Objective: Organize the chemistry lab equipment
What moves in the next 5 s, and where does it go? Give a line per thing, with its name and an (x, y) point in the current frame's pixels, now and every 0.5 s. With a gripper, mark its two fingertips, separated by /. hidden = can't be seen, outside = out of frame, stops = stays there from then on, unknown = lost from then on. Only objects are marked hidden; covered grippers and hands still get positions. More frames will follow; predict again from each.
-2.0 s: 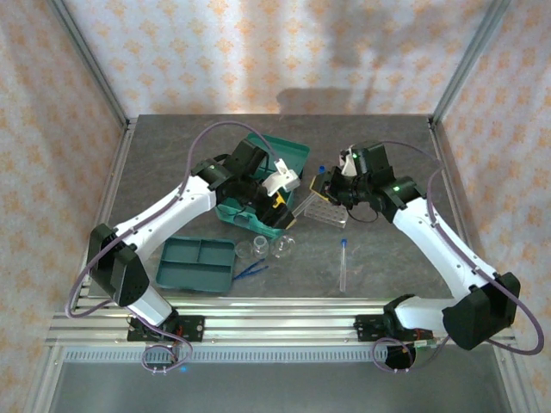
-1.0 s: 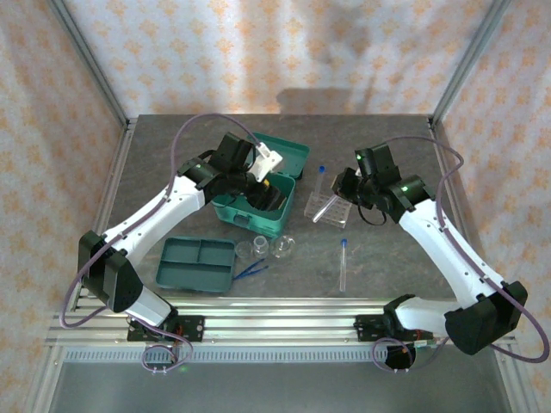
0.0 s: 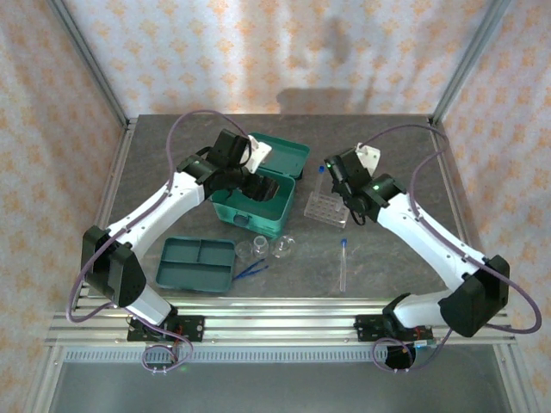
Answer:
blue-capped test tube: (342, 199) (334, 194) (331, 191) stops
robot's right gripper: (350, 178)/(354, 180) (344, 173)/(348, 175) (340, 173)/(344, 175) (338, 174)/(342, 175) (340, 172)/(344, 174) (337, 173)/(340, 175) (336, 173)/(340, 175) (335, 173)/(341, 176) (334, 171)/(341, 174) (335, 167)/(343, 170) (348, 158)/(357, 163)

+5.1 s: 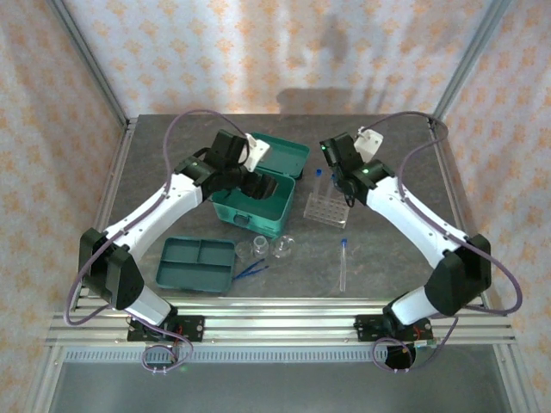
blue-capped test tube: (343, 265) (343, 265) (343, 265) (343, 265) (343, 265) (343, 265) (343, 265) (342, 265) (342, 264) (339, 252) (333, 230)
robot's left gripper: (252, 172)/(272, 185) (275, 184)/(293, 202) (290, 199)/(306, 219) (295, 202)/(310, 223) (295, 200)/(311, 220) (288, 193)/(305, 212) (288, 192)/(304, 211) (287, 192)/(304, 211) (287, 192)/(304, 210) (289, 194)/(306, 212) (296, 201)/(311, 216)
robot's right gripper: (351, 157)/(360, 161) (358, 186)/(369, 190) (357, 206)/(372, 210) (348, 223)/(366, 227) (338, 238)/(353, 240) (337, 241)/(348, 242) (340, 249)/(350, 250) (341, 252)/(349, 254) (342, 252)/(346, 252) (345, 232)/(348, 233) (344, 214)/(348, 216)

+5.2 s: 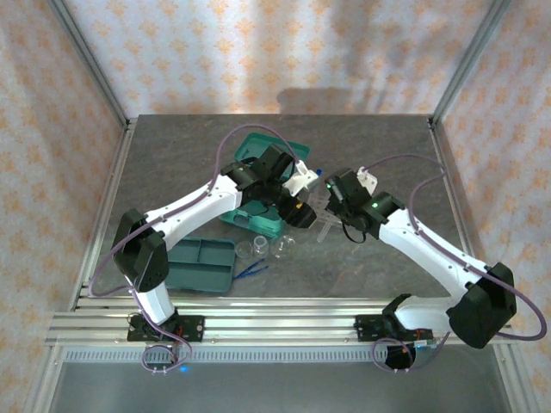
blue-capped test tube: (331, 221) (321, 213) (316, 206) (313, 202) (311, 198) (309, 197) (307, 199) (307, 199) (315, 202) (336, 203) (353, 203)
robot's left gripper: (300, 206)/(314, 220) (308, 215)/(316, 224) (308, 217)/(312, 220) (308, 216)/(309, 218) (298, 213)/(300, 215) (294, 213)/(295, 215) (294, 213)/(295, 215) (294, 213)/(295, 215) (288, 206)/(297, 219) (283, 197)/(294, 209) (274, 187)/(287, 198)
robot's right gripper: (340, 202)/(343, 204) (332, 188)/(334, 190) (327, 186)/(329, 188) (325, 184)/(330, 189) (335, 176)/(344, 185) (318, 181)/(327, 189) (314, 183)/(321, 189) (314, 187)/(317, 189) (321, 189)/(323, 191) (348, 188)/(351, 190) (366, 193)/(369, 195)

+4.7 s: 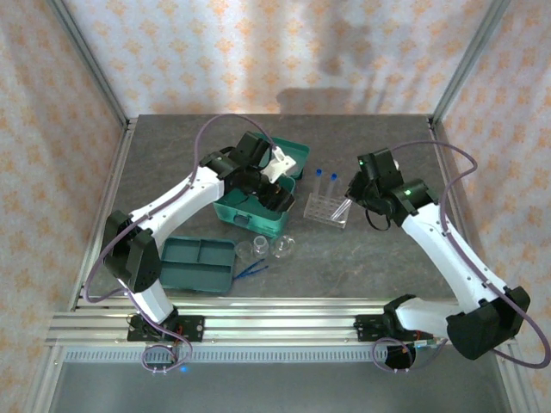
blue-capped test tube: (346, 203) (358, 203) (355, 199) hidden hidden hidden hidden hidden hidden hidden hidden
robot's left gripper: (279, 192)/(291, 203) (271, 185)/(285, 196) (265, 181)/(279, 192) (263, 180)/(277, 190) stops
robot's right gripper: (356, 189)/(359, 191) (368, 193)/(371, 194) (364, 185)/(366, 186) (359, 182)/(362, 183) (354, 180)/(357, 181) (352, 178)/(355, 179) (353, 178)/(356, 179) (353, 180)/(356, 181) (353, 184)/(356, 185) stops

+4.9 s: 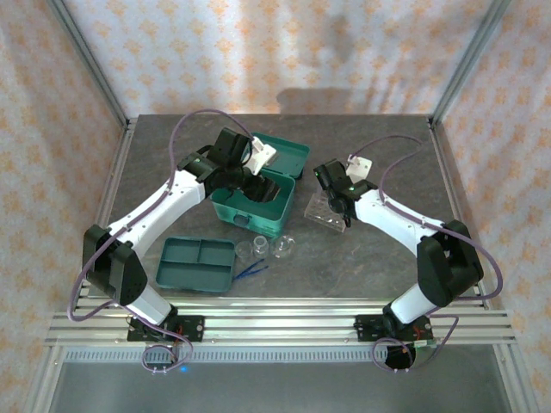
robot's left gripper: (261, 179)/(275, 190) (261, 180)/(275, 191) (261, 180)/(275, 191) (260, 180)/(275, 191) (255, 176)/(272, 189) (238, 169)/(256, 184) (213, 180)/(233, 194) (209, 189)/(228, 204) (202, 193)/(220, 207) (199, 186)/(218, 200) (197, 184)/(216, 197)
robot's right gripper: (351, 186)/(356, 188) (350, 186)/(357, 188) (352, 176)/(361, 180) (361, 161)/(371, 165) (339, 165)/(357, 169) (316, 176)/(338, 176) (291, 204)/(309, 199) (279, 229)/(291, 223) (280, 238)/(289, 233) stops

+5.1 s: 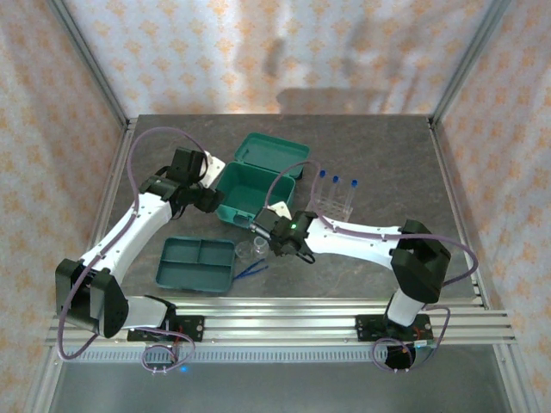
clear glass flask: (283, 246) (283, 246) hidden hidden hidden (275, 190) (273, 193) (273, 195) (277, 196) (279, 197) hidden
robot's left gripper: (196, 183)/(216, 196) (195, 183)/(215, 196) (195, 178)/(215, 190) (196, 172)/(216, 184) (193, 173)/(214, 183) (196, 174)/(217, 184) (199, 177)/(219, 186) (200, 178)/(221, 187) stops
robot's right gripper: (282, 240)/(291, 236) (282, 239)/(289, 236) (287, 238)/(294, 235) (291, 222)/(298, 219) (283, 191)/(290, 189) (273, 182)/(279, 180) (268, 188)/(274, 187) (274, 189)/(280, 188) (274, 193)/(285, 191) (271, 180)/(285, 177) (259, 218)/(272, 212)

